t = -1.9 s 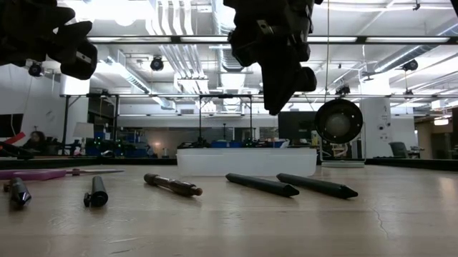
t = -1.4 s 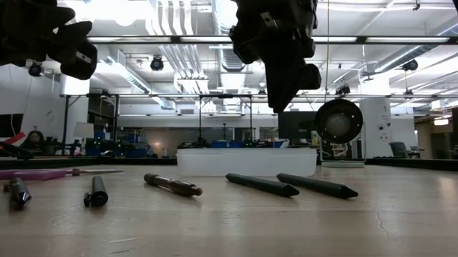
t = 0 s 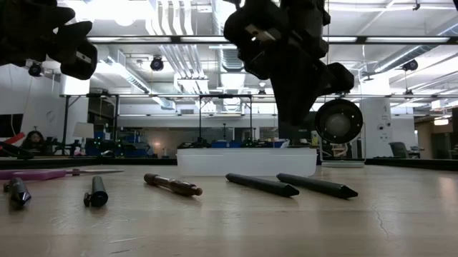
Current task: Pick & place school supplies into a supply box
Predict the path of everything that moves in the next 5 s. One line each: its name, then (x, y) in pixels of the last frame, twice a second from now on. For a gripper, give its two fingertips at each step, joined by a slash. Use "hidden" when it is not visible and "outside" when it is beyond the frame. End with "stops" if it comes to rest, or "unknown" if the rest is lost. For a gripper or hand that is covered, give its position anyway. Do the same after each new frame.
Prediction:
black pen: (317, 186) (317, 186) (319, 185) (324, 185) (328, 184) (337, 180) (336, 154) (310, 116) (287, 97) (262, 104) (241, 112)
robot's right gripper: (288, 120)/(295, 124) (290, 141)/(303, 144) (294, 165)/(307, 166) (302, 190)/(312, 189) (312, 191)/(313, 191) (322, 181)/(323, 181) (315, 154)/(315, 154) (295, 109)/(295, 109) (278, 94)/(278, 94) (251, 97)/(251, 97) (239, 111)/(239, 111)

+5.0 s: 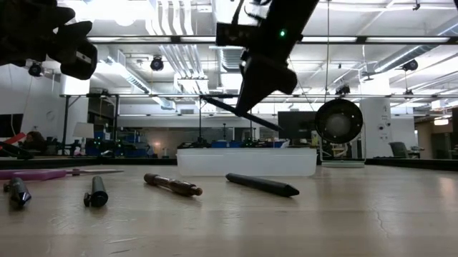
black pen: (241, 113) (243, 126) (248, 147) (236, 165) (231, 171) stops
robot's right gripper: (239, 112)/(239, 112) (238, 125)/(238, 125) (248, 137)/(248, 136) (247, 137)/(248, 136) (244, 128)/(246, 128) (244, 120)/(247, 122) (251, 98)/(255, 101) (240, 107)/(246, 109) (249, 121)/(255, 122) (246, 141)/(252, 141) (243, 157)/(257, 157)

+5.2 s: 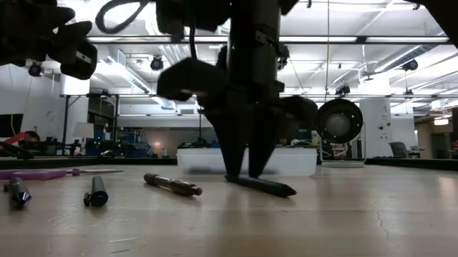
black pen: (260, 185) (263, 185) (272, 180) (259, 157) (241, 131) (243, 122) (240, 140) hidden hidden hidden hidden
robot's right gripper: (238, 174)/(254, 174) (251, 186)/(262, 185) (261, 182)/(262, 182) (251, 142)/(251, 142) (235, 128)/(235, 127) (243, 121)/(243, 121) (240, 142)/(240, 142) (238, 147)/(237, 144) (253, 128)/(254, 126) (273, 118)/(273, 117) (300, 55)/(298, 58)

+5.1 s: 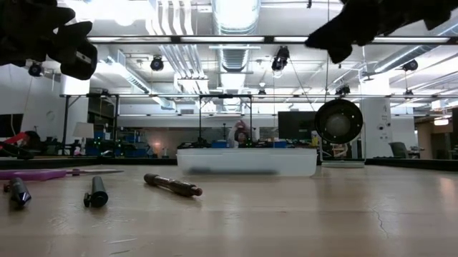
robot's left gripper: (90, 33)/(78, 24) (90, 33)/(78, 24) (90, 33)/(78, 24) (91, 33)/(78, 24) (91, 33)/(79, 24) (92, 32)/(79, 24) (93, 37)/(80, 29) (110, 35)/(100, 28) (136, 52)/(126, 49) (158, 76)/(147, 74) (157, 96)/(143, 97)
robot's right gripper: (307, 42)/(305, 46) (343, 10)/(337, 16) outside outside/(381, 2) (384, 20)/(378, 23) (385, 53)/(378, 55) (374, 45)/(369, 47) (373, 59)/(367, 61) (372, 64)/(367, 66) stops

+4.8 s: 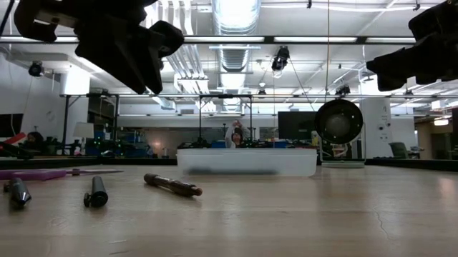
reddish-brown pen: (172, 185) (172, 185) (172, 185) (172, 185) (172, 185) (172, 185) (174, 184) (180, 180) (207, 156) (240, 131) (246, 126)
robot's left gripper: (160, 90)/(147, 90) (156, 99)/(142, 102) (167, 115)/(152, 118) (163, 144)/(148, 146) (162, 165)/(145, 167) (163, 180)/(147, 183) (162, 188)/(149, 190) (152, 189)/(150, 189) (177, 162)/(176, 162) (214, 136)/(213, 137) (222, 131)/(222, 132)

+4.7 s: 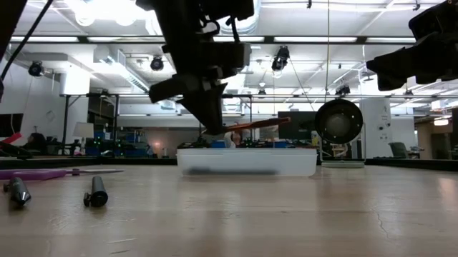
robot's left gripper: (219, 132)/(218, 133) (224, 130)/(224, 130) (222, 132)/(221, 135) (222, 132)/(220, 135) (216, 134)/(211, 137) (185, 134)/(177, 136) (144, 137)/(131, 137) (121, 148)/(107, 149) (115, 170)/(100, 171) (112, 180)/(98, 181) (108, 191)/(94, 193)

